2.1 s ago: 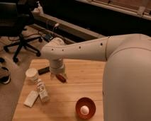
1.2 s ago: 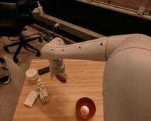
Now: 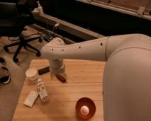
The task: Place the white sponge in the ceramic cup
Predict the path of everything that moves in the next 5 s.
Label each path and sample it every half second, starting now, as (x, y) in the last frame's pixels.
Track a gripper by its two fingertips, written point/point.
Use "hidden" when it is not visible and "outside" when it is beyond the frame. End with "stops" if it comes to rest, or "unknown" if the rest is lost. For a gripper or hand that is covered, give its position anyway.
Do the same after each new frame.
robot's right gripper: (53, 80)/(68, 78) (53, 80)/(68, 78) (48, 81)/(63, 77) (38, 85)/(51, 76) (35, 89)/(43, 75) (33, 91)/(35, 76) (29, 94)/(28, 79) (29, 94)/(28, 79) (27, 93)/(22, 79) (27, 95)/(15, 85) (31, 97)/(18, 89)

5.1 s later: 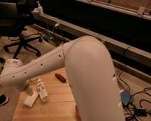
robot's right gripper: (31, 96)/(18, 89) (34, 96)/(21, 89) (34, 99)/(22, 92) (36, 99)/(24, 93) (37, 98)/(26, 92) (36, 98)/(24, 93) (38, 98)/(27, 93) (39, 98)/(28, 93) (38, 98)/(27, 93) (38, 98)/(27, 93) (38, 98)/(29, 94)

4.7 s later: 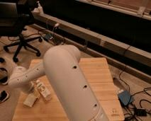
robot's right gripper: (38, 98)/(28, 93) (38, 98)/(29, 94) (38, 97)/(29, 93) (38, 96)/(28, 92) (39, 99)/(26, 93) (40, 99)/(27, 93) (40, 99)/(28, 93) (39, 98)/(31, 94) (40, 99)/(32, 95) (39, 97)/(31, 93) (39, 96)/(30, 92)

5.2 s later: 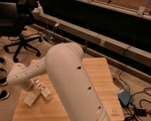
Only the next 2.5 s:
white sponge: (31, 98) (29, 94) (26, 87) (23, 79) (24, 72) (27, 69)
robot's right gripper: (38, 96)/(29, 92) (35, 92)/(27, 88) (32, 85)/(23, 80) (30, 77)/(21, 73) (32, 70)/(22, 66) (34, 69)/(25, 64)

